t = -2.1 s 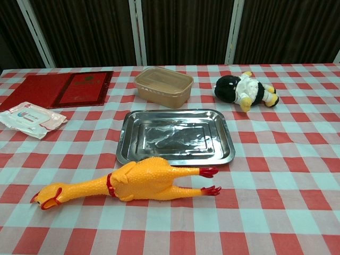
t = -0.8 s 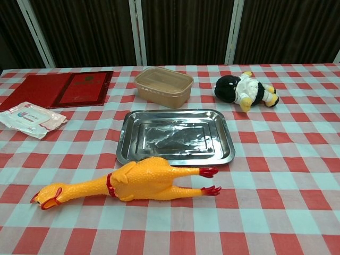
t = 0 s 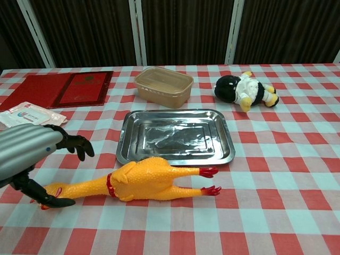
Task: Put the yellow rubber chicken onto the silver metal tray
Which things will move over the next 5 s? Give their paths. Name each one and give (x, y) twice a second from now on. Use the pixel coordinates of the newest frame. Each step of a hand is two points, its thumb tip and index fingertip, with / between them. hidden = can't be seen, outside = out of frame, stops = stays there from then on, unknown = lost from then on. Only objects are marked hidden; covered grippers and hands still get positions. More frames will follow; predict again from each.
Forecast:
yellow rubber chicken: (133, 183) (133, 183) (135, 177) (142, 167) (130, 107) (163, 90) (205, 85) (242, 88) (263, 94) (265, 98) (263, 97)
left robot hand: (74, 202)/(92, 156) (105, 212)/(116, 168) (109, 188)/(112, 171) (113, 172)/(116, 158) (99, 114)/(103, 97) (130, 91)/(137, 70) (171, 82)/(179, 61) (208, 84)/(217, 62) (229, 91)/(238, 67) (232, 94)/(241, 71) (231, 94)/(240, 71)
right robot hand: outside outside outside outside outside (323, 89)/(299, 49) (306, 112)/(272, 53) (288, 119)/(255, 58) (277, 122)/(249, 65) (272, 123)/(258, 73) (268, 118)/(264, 74)

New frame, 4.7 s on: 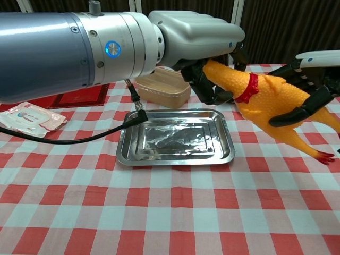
yellow rubber chicken: (263, 98) (263, 97) (262, 94) (263, 94) (266, 94) (266, 96) (263, 96) (249, 91) (223, 89) (190, 105) (178, 122)
left robot hand: (232, 94)/(240, 71) (231, 94)/(240, 71) (228, 92)/(236, 70) (228, 92)/(236, 70) (231, 94)/(238, 71) (231, 97)/(238, 74) (228, 96)/(234, 73) (213, 92)/(218, 70) (188, 92)/(191, 72) (161, 109)/(163, 94) (152, 129)/(157, 100)
right robot hand: (270, 122)/(265, 76) (267, 115)/(264, 73) (273, 115)/(257, 71) (279, 117)/(255, 71) (278, 114)/(268, 73) (276, 113)/(269, 73) (282, 121)/(260, 69) (305, 109)/(280, 50) (331, 86)/(313, 29) outside outside

